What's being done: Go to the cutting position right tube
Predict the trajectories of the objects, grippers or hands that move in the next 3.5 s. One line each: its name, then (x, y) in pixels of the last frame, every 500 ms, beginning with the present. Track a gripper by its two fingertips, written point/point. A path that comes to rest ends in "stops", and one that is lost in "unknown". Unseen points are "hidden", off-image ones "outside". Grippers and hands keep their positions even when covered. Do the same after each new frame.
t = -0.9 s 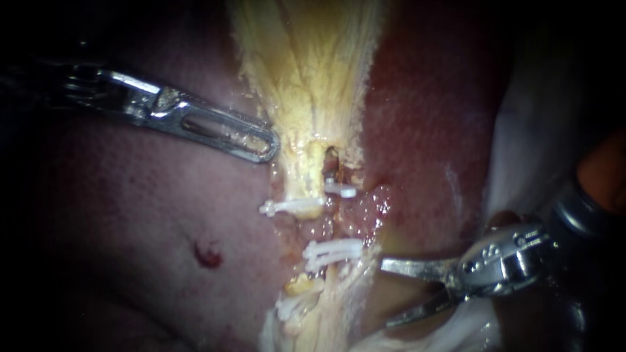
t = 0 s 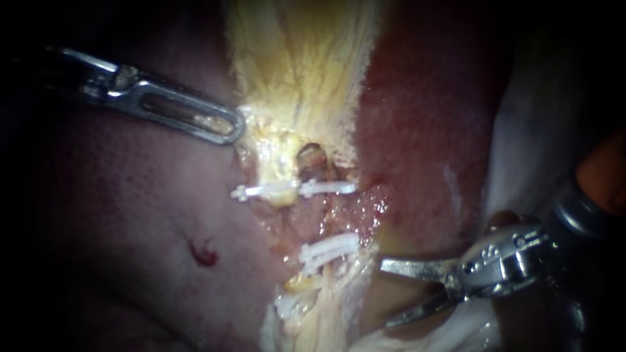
left gripper: (244, 125)/(241, 132) (233, 112)/(230, 119) (227, 104)/(224, 111) stops
right gripper: (380, 264)/(384, 326) (375, 260)/(379, 321) (360, 243)/(359, 301) (336, 216)/(325, 268) (318, 206)/(305, 255) (299, 208)/(299, 256) (272, 208)/(281, 257) (259, 209)/(264, 256)

